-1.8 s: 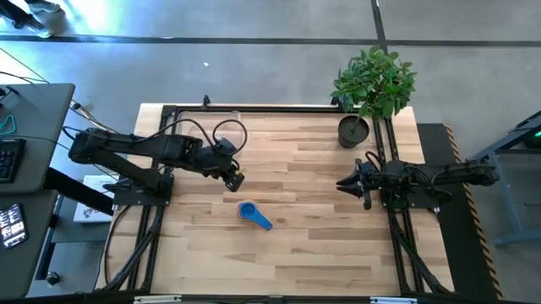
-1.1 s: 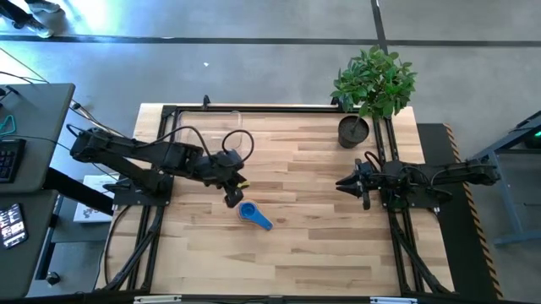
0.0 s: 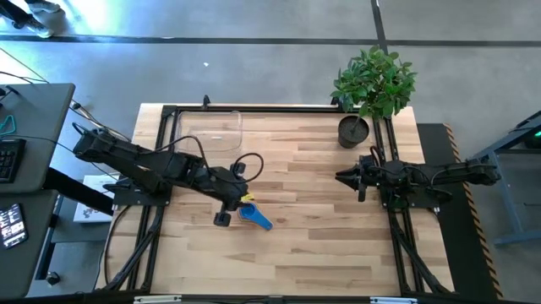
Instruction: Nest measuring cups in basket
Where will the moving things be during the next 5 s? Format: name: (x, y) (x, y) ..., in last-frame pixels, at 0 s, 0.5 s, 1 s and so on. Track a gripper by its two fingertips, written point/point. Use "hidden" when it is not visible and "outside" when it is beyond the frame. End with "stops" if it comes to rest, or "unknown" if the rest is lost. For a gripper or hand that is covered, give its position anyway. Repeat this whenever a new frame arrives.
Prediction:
robot's left gripper: (252, 200)/(251, 205) (263, 205)/(261, 210) (269, 209)/(265, 218) (269, 211)/(263, 226) (266, 214)/(260, 228) (264, 215)/(258, 229) (263, 215)/(258, 227) (261, 216)/(257, 224) (259, 216)/(256, 224) (258, 215)/(254, 223) (253, 211)/(249, 219)

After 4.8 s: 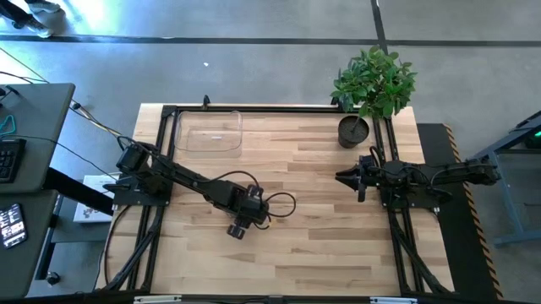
blue and orange nested measuring cups: hidden hidden hidden hidden (210, 127) (211, 132) (212, 137) stops
robot's left gripper: (256, 212)/(252, 220) (251, 203)/(247, 211) (243, 172)/(241, 180) (229, 129)/(229, 137) (223, 120)/(223, 127) (223, 130)/(224, 137) (225, 133)/(225, 141) (225, 133)/(226, 144) (222, 135)/(222, 147) (222, 166)/(221, 179) (214, 176)/(212, 190)

